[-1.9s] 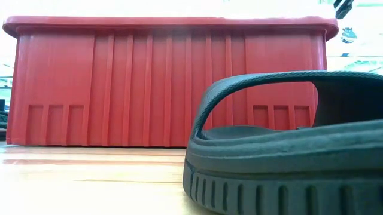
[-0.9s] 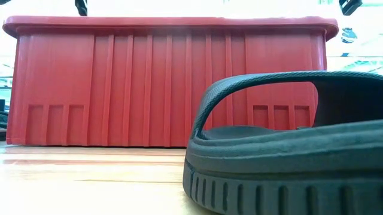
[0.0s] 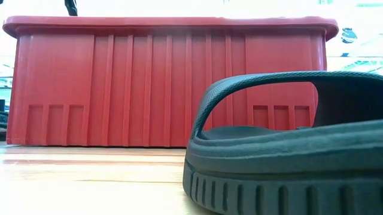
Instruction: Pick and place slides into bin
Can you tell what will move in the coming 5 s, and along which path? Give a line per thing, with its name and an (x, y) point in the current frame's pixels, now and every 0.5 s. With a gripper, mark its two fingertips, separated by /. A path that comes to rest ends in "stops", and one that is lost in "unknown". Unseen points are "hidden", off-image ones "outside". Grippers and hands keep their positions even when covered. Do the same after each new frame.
black slide sandal: (293, 146) (293, 146) (293, 146) (293, 146) (293, 146) (293, 146) (285, 146) stops
black slide sandal: hidden hidden hidden hidden hidden hidden hidden (365, 90) (359, 27) hidden (224, 6)
right gripper: outside outside outside outside (335, 33)/(362, 49) (329, 72)/(356, 90) (347, 92)/(369, 102) (347, 76)/(366, 83) outside outside (244, 13)/(253, 14)

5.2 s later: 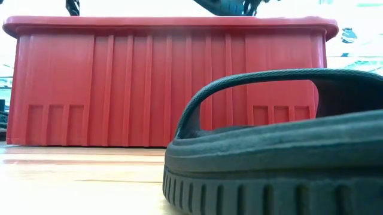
black slide sandal: (224, 6) (204, 11) (174, 23) (157, 31) hidden hidden hidden hidden hidden hidden hidden
right gripper: (244, 13)/(253, 14) (215, 13)/(227, 17) (194, 18)/(208, 21) outside outside outside outside outside outside (191, 14)/(196, 14) (226, 15)/(230, 15)

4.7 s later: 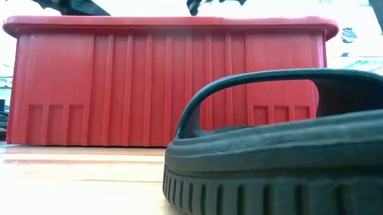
right gripper: (191, 14)/(196, 14) (226, 15)/(230, 15) outside outside outside outside outside outside outside outside outside

